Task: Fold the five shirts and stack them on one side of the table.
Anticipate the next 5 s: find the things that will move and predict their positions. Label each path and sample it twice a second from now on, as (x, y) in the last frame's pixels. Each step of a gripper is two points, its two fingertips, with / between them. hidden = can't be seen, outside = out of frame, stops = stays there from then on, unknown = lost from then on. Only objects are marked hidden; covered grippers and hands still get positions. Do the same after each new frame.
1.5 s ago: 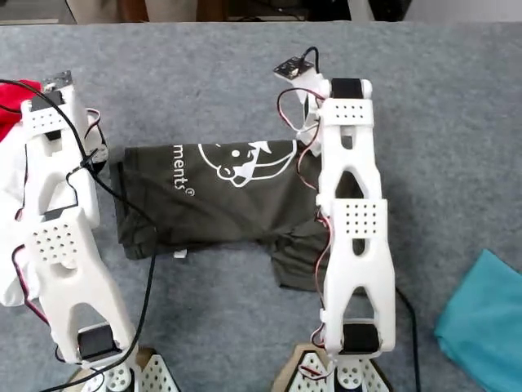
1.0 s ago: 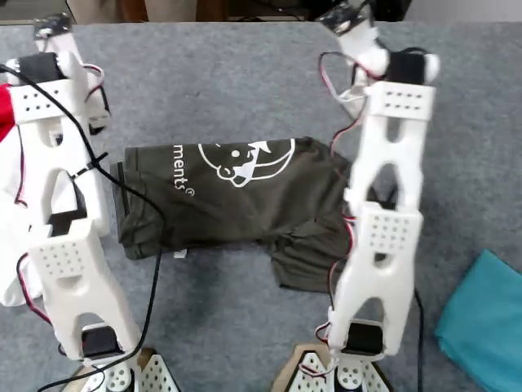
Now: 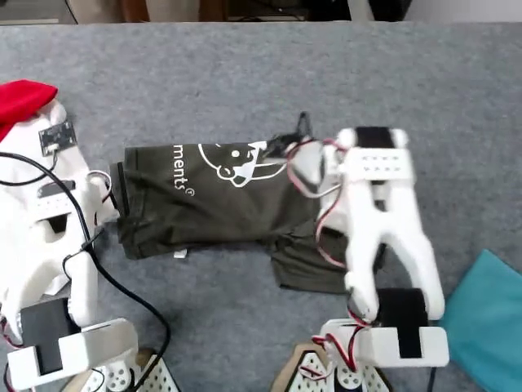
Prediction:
left gripper: (103, 216)/(113, 212) (102, 215)/(112, 211) (100, 214)/(111, 210) (100, 214)/(111, 210) (100, 214)/(111, 210) (100, 214)/(111, 210) (100, 214)/(111, 210) (101, 201)/(113, 197) (122, 216)/(136, 213) (137, 231)/(153, 228) (130, 241)/(145, 239)
right gripper: (326, 225)/(337, 222) (320, 228)/(333, 226) (314, 231)/(329, 229) (305, 254)/(319, 252) (297, 276)/(310, 275) (292, 258)/(307, 258) (273, 262)/(285, 265) (303, 200)/(316, 199) (312, 182)/(323, 181) (319, 167)/(329, 166) (319, 167)/(329, 165)

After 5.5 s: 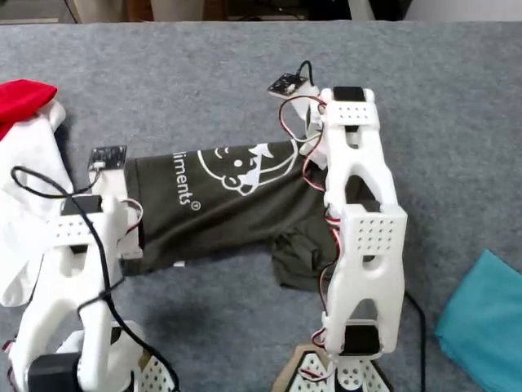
left gripper: (123, 252)/(137, 249) (122, 195)/(136, 192) (131, 176)/(144, 173) (118, 176)/(130, 173) (117, 160)/(130, 157) (121, 179)/(135, 175) (136, 235)/(150, 233) (131, 246)/(145, 245) (114, 245)/(127, 241) (115, 223)/(129, 220) (105, 228)/(118, 224)
right gripper: (319, 167)/(329, 165) (322, 153)/(332, 151) (347, 163)/(356, 162) (336, 174)/(346, 173) (330, 165)/(339, 163) (320, 149)/(330, 148) (315, 147)/(325, 146) (315, 154)/(325, 153) (319, 147)/(329, 145) (337, 131)/(346, 129) (329, 185)/(339, 184)

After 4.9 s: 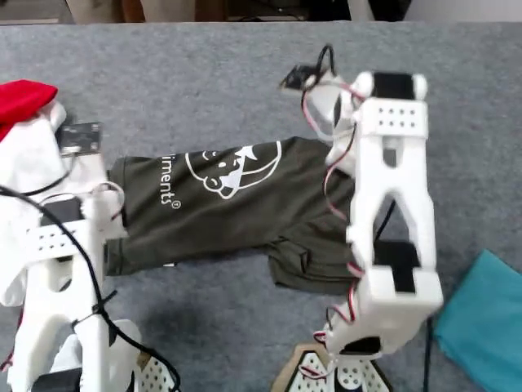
left gripper: (108, 232)/(122, 228) (92, 213)/(103, 208) stops
right gripper: (337, 167)/(347, 167) (299, 253)/(309, 252) (291, 251)/(303, 251) (282, 260)/(295, 261) (272, 274)/(284, 275) (284, 277)/(297, 273) (298, 285)/(313, 276) (304, 288)/(319, 274) (304, 284)/(315, 272) (307, 266)/(314, 262) (304, 227)/(310, 223)

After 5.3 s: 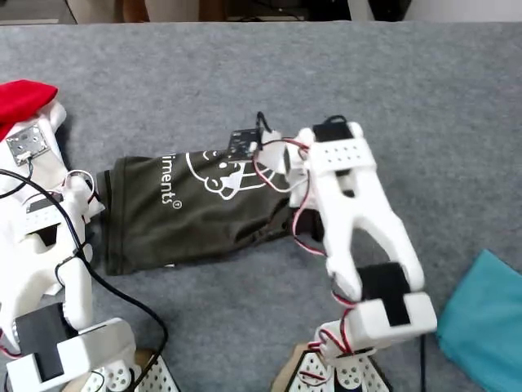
left gripper: (92, 212)/(103, 207) (92, 212)/(103, 207) (92, 212)/(103, 207) (92, 212)/(103, 207) (92, 212)/(103, 207) (92, 212)/(103, 207) (92, 212)/(103, 207) (92, 212)/(103, 207) (90, 205)/(100, 200) (83, 190)/(94, 185) (77, 175)/(88, 170)
right gripper: (296, 199)/(302, 195) (291, 180)/(298, 175) (314, 201)/(322, 189) (309, 275)/(319, 258) (304, 246)/(311, 236) (298, 214)/(304, 209) (295, 182)/(303, 175) (297, 181)/(307, 170) (300, 187)/(310, 178) (305, 179)/(316, 171) (311, 171)/(323, 164)

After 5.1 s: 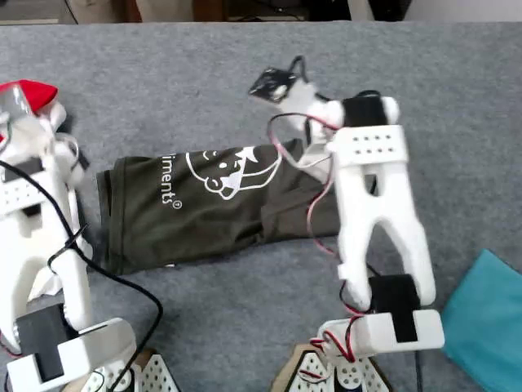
left gripper: (76, 172)/(86, 167) (115, 150)/(126, 145) (123, 151)/(134, 147) (119, 154)/(134, 150) (115, 164)/(135, 158) (117, 167)/(135, 161) (112, 164)/(124, 158) (97, 163)/(109, 157) (85, 165)/(95, 159) (76, 171)/(93, 164) (78, 180)/(99, 174)
right gripper: (312, 170)/(324, 163) (315, 158)/(326, 152) (313, 164)/(324, 158) stops

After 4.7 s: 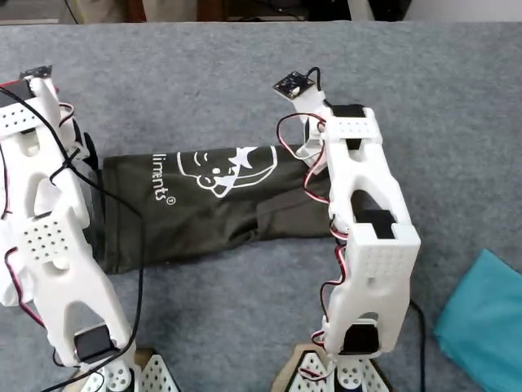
dark olive printed T-shirt: (228, 203) (228, 203) (228, 203) (228, 203) (228, 203) (231, 202) (243, 199) (255, 195) (272, 193) (290, 191) (296, 191)
left gripper: (75, 173)/(96, 167) (80, 185)/(101, 178) (86, 197)/(107, 190) (91, 209)/(112, 202) (94, 210)/(108, 204) (102, 206)/(111, 202) (136, 185)/(144, 184) (169, 165)/(177, 165) (222, 155)/(230, 158) (284, 166)/(291, 169) (314, 183)/(322, 187)
right gripper: (310, 164)/(321, 158) (310, 164)/(321, 158) (310, 164)/(321, 158) (310, 164)/(321, 158) (310, 164)/(321, 158) (317, 162)/(329, 156) (354, 149)/(365, 145) (391, 137)/(402, 133) (438, 130)/(450, 129) (477, 132)/(489, 131) (477, 132)/(489, 131)

